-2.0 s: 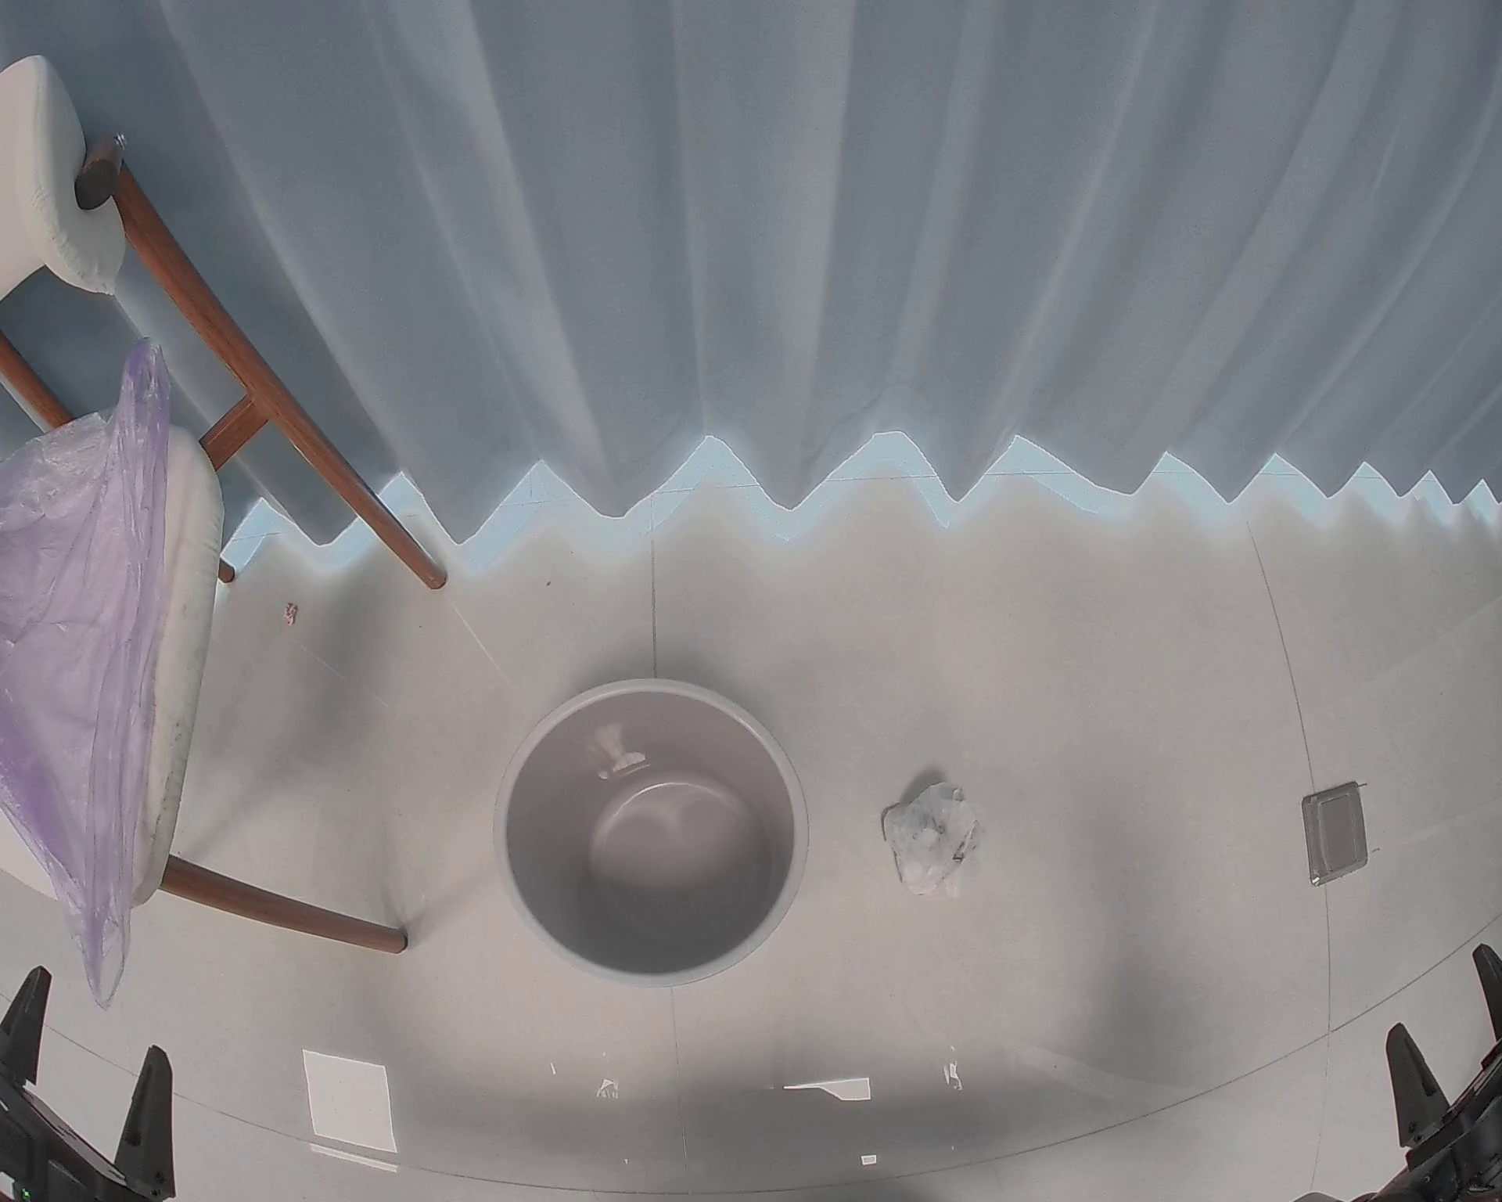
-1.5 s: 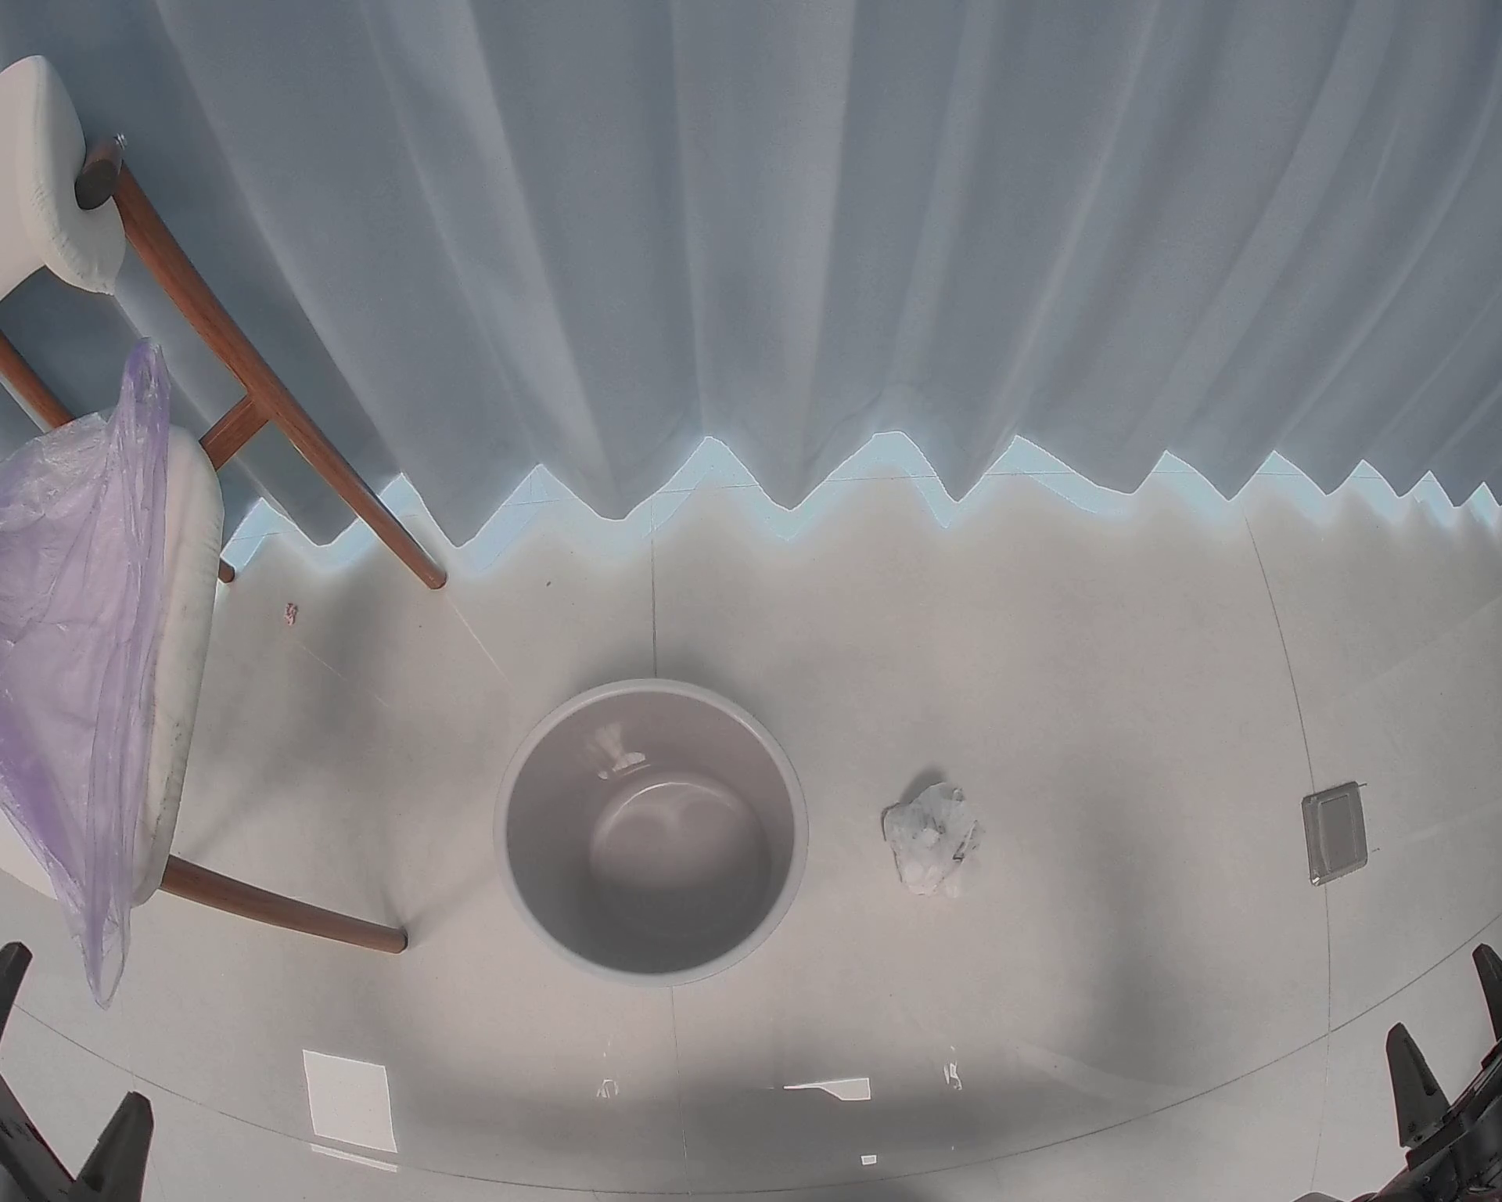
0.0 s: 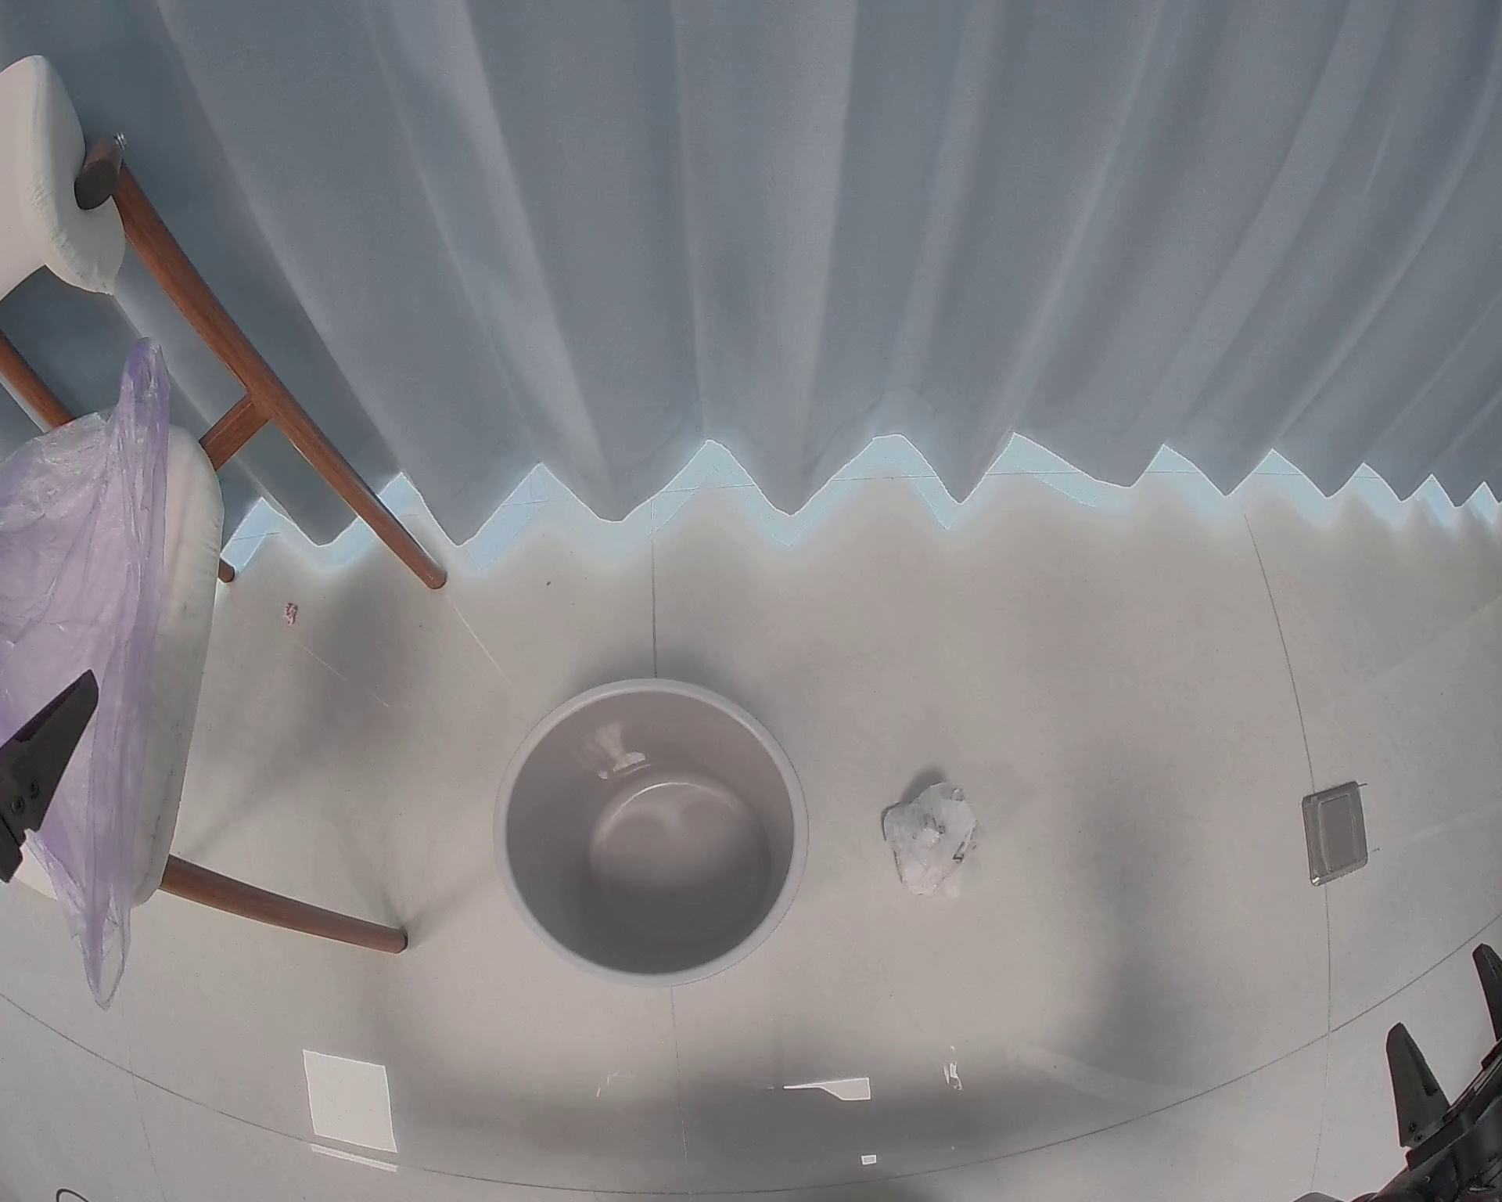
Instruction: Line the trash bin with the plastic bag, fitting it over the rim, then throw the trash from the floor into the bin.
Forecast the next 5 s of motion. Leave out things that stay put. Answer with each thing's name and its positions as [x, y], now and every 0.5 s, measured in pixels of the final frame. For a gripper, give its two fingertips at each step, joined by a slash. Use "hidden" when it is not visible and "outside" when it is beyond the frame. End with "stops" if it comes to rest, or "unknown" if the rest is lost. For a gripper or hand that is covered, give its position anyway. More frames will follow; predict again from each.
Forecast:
robot's left gripper: outside/[83, 678] outside/[90, 652] outside/[91, 646] [20, 638]/[122, 637] [65, 640]/[166, 640] [96, 642]/[197, 644] [144, 637]/[156, 637] [125, 639]/[132, 638] [105, 642]/[111, 642] [97, 626]/[103, 626] [118, 623]/[124, 623]

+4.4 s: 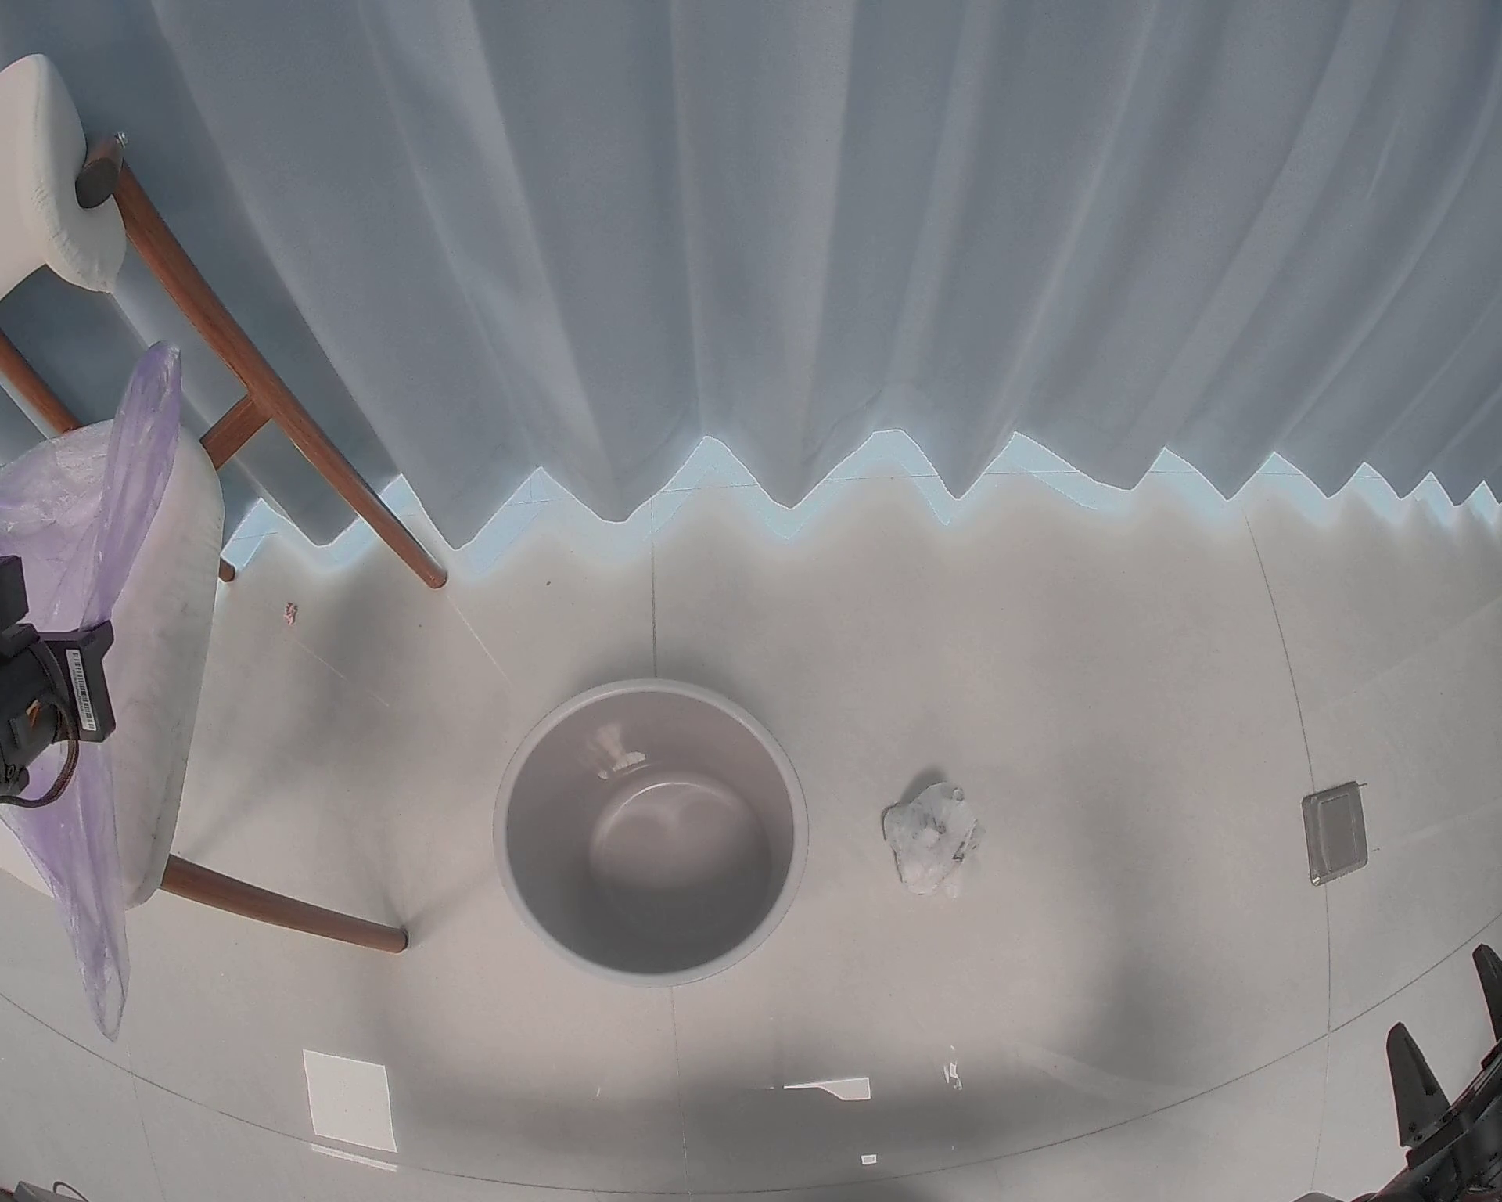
purple plastic bag: [73, 650] [80, 648] [101, 653] [128, 660] [177, 670] [219, 675] [255, 680] [292, 686] [327, 688] [352, 678] [387, 667]
robot's left gripper: [98, 628]/[104, 628] [113, 623]/[119, 623] [151, 620]/[156, 619] [183, 626]/[188, 625] [259, 627]/[264, 625] [300, 626]/[304, 623] [340, 646]/[344, 643] [371, 640]/[374, 637] [400, 655]/[403, 653] [415, 612]/[415, 607] [426, 575]/[425, 568]

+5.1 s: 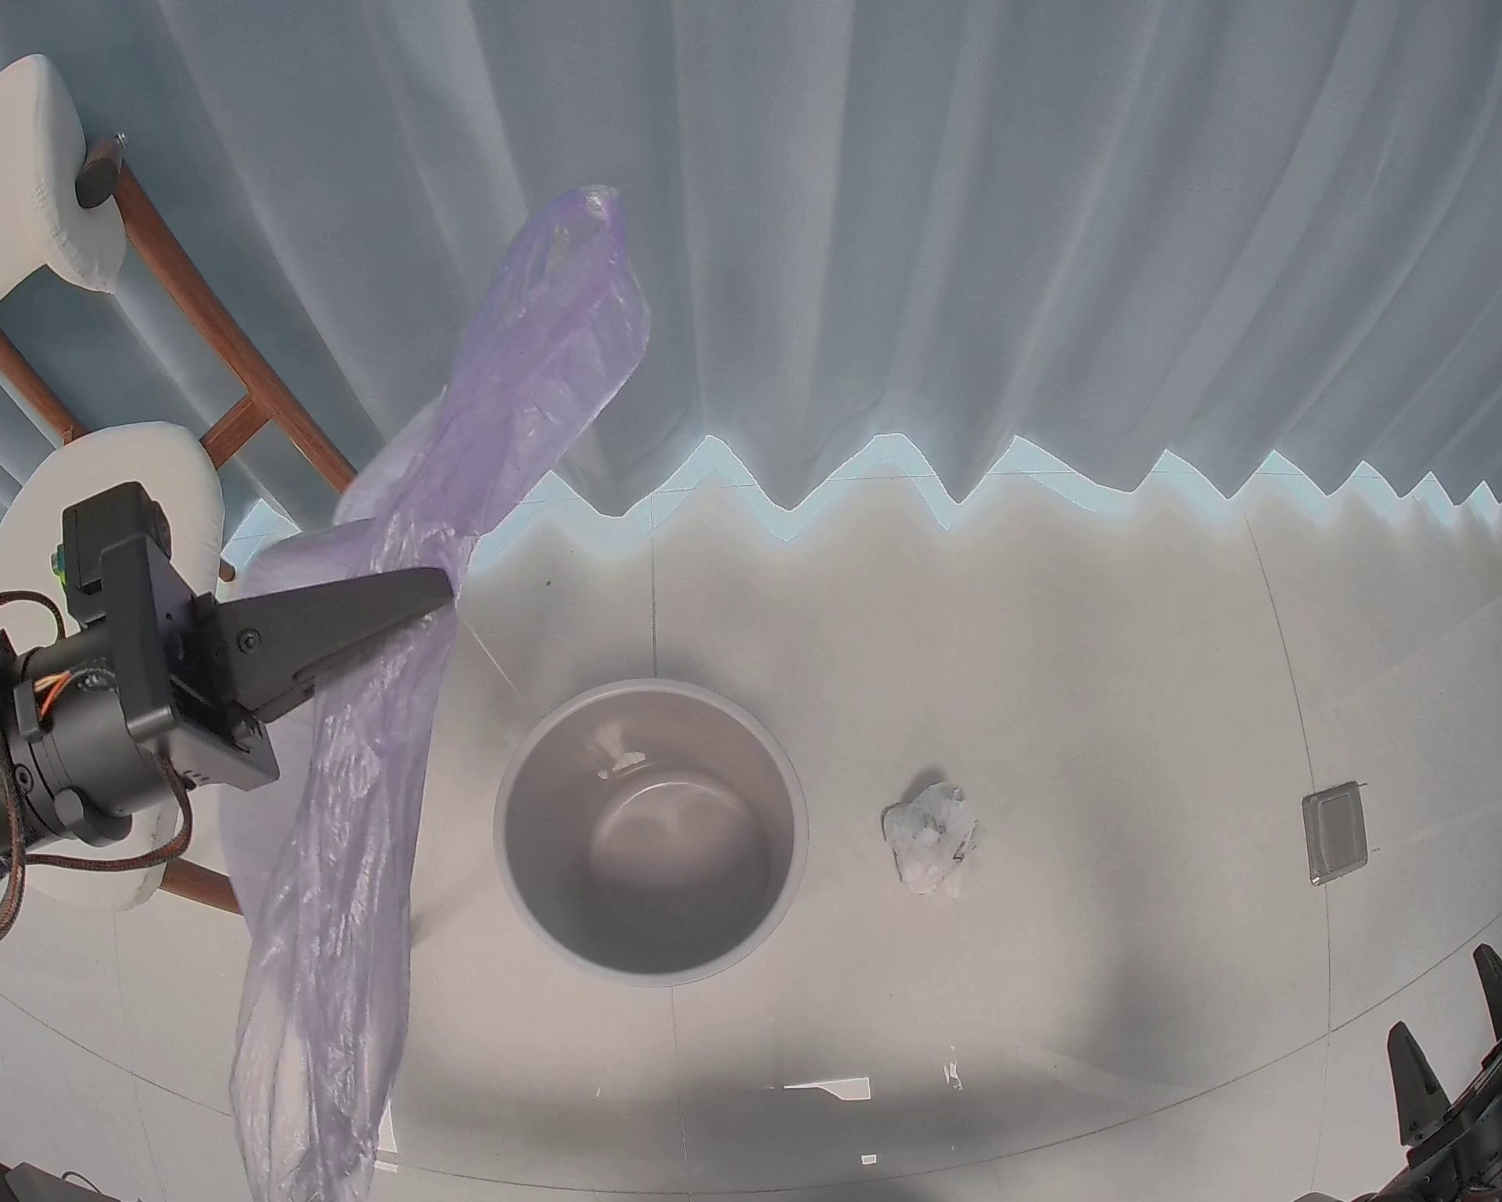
purple plastic bag: [394, 664] [527, 770] [563, 796] [521, 803] [487, 813] [505, 830] [544, 844] [564, 840] [574, 842] [592, 836] [606, 852]
robot's left gripper: [432, 585]/[431, 578] [443, 614]/[442, 608] [440, 647]/[440, 642] [426, 689]/[426, 684] [436, 750]/[436, 746] [440, 763]/[440, 760] [487, 767]/[488, 765] [523, 719]/[528, 717] [554, 769]/[559, 768] [567, 675]/[572, 674] [606, 767]/[612, 767]

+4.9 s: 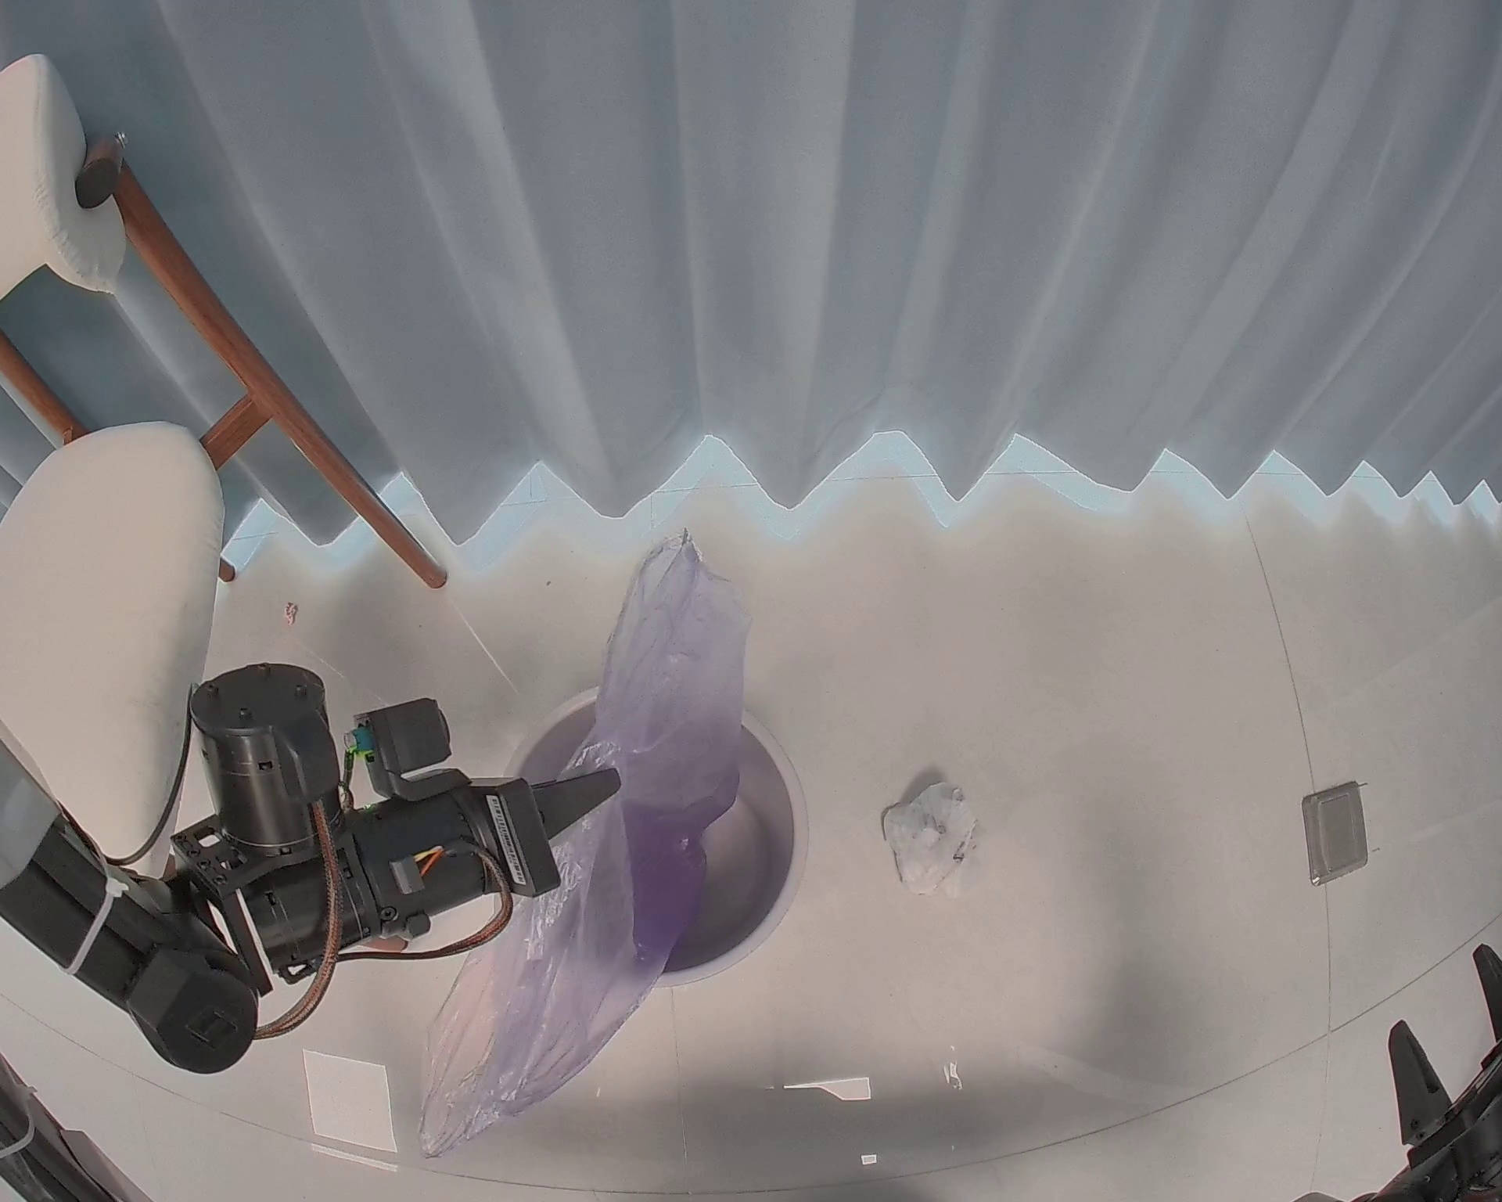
purple plastic bag: [605, 855] [609, 841] [623, 834] [644, 832] [652, 849] [638, 862] stops
robot's left gripper: [605, 773]/[611, 772] [601, 716]/[607, 717] [628, 730]/[635, 732] [695, 703]/[702, 708] [706, 777]/[712, 784] [625, 784]/[630, 791] [608, 819]/[613, 826] [630, 820]/[635, 828] stops
robot's right gripper: [1394, 1034]/[1471, 960] [1394, 1034]/[1471, 960] [1395, 1033]/[1472, 960] [1398, 1029]/[1474, 959] [1398, 1029]/[1474, 959] [1393, 1034]/[1473, 960] [1389, 1040]/[1470, 961] [1417, 1014]/[1496, 931] [1448, 972]/[1500, 905] [1420, 942]/[1451, 903] [1392, 956]/[1390, 927]

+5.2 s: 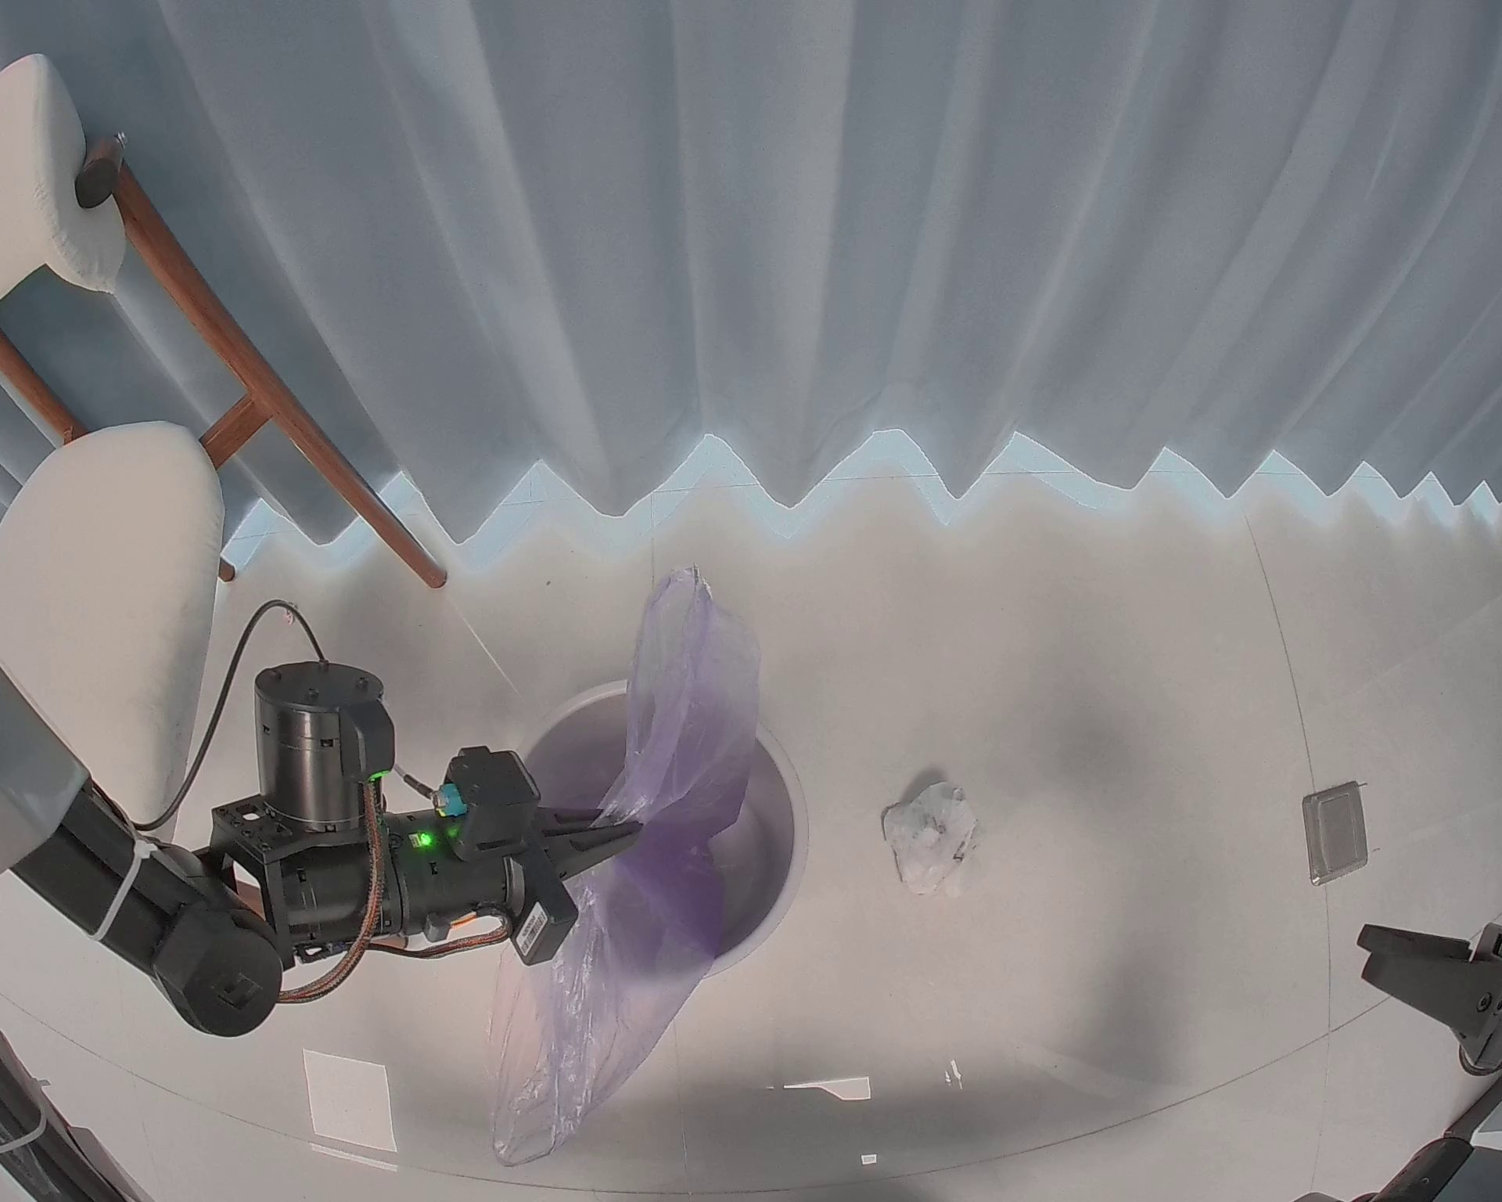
robot's left gripper: [629, 816]/[635, 824] [632, 819]/[636, 827] [632, 822]/[637, 829] [630, 828]/[635, 836] [646, 839]/[651, 847] [652, 840]/[657, 849] [653, 841]/[658, 849] [673, 856]/[678, 864] [703, 877]/[707, 885] stops
robot's right gripper: [1370, 976]/[1361, 950] [1328, 957]/[1321, 940] [1262, 921]/[1260, 908] [1160, 863]/[1181, 858] [1033, 781]/[1099, 791] [939, 719]/[1035, 738] [856, 670]/[979, 691] [751, 717]/[891, 718] [697, 770]/[841, 758] [717, 797]/[855, 775] [755, 746]/[889, 734]

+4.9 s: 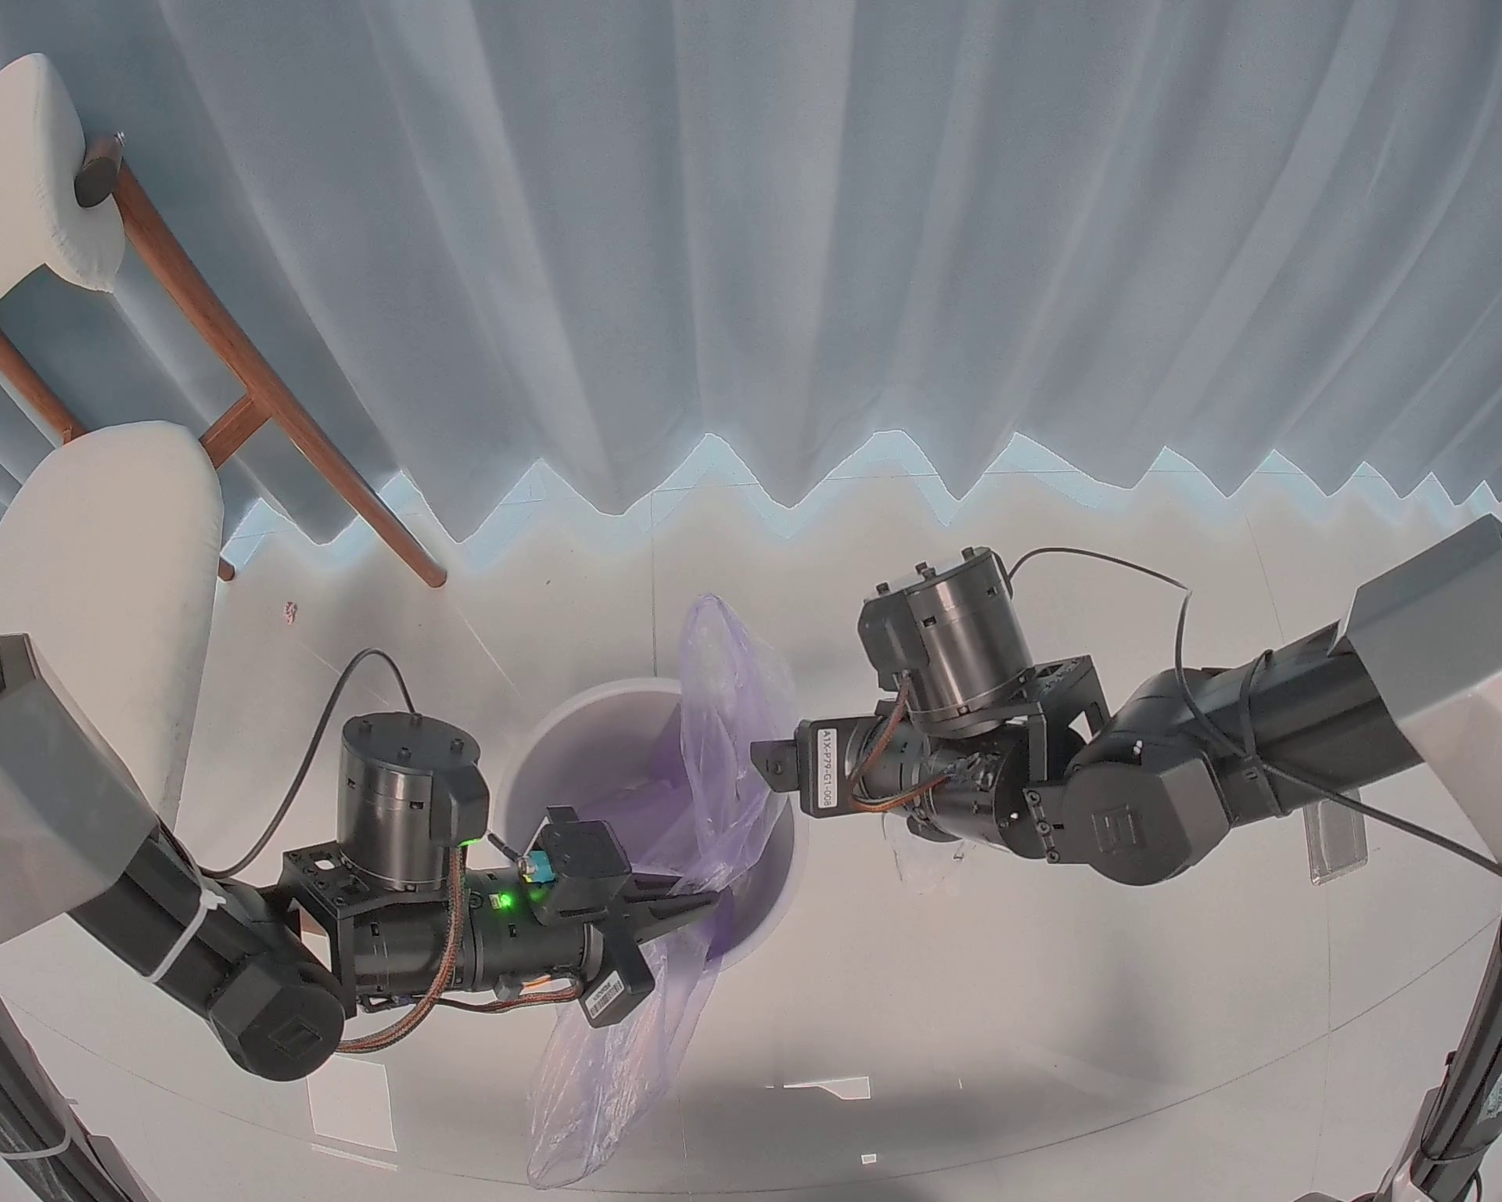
robot's left gripper: [708, 884]/[713, 892] [707, 885]/[712, 893] [704, 878]/[709, 886] [703, 882]/[708, 890] [703, 882]/[708, 890] [698, 889]/[703, 897] [697, 903]/[702, 911] [659, 852]/[739, 985] [574, 819]/[665, 949] [504, 810]/[598, 934] [464, 841]/[558, 961]
robot's right gripper: [759, 759]/[893, 745] [734, 759]/[868, 743] [749, 772]/[881, 756] [749, 776]/[881, 760] [810, 774]/[818, 773] [822, 789]/[830, 787] [827, 792]/[835, 791] [831, 798]/[839, 797] [836, 801]/[844, 800] stops

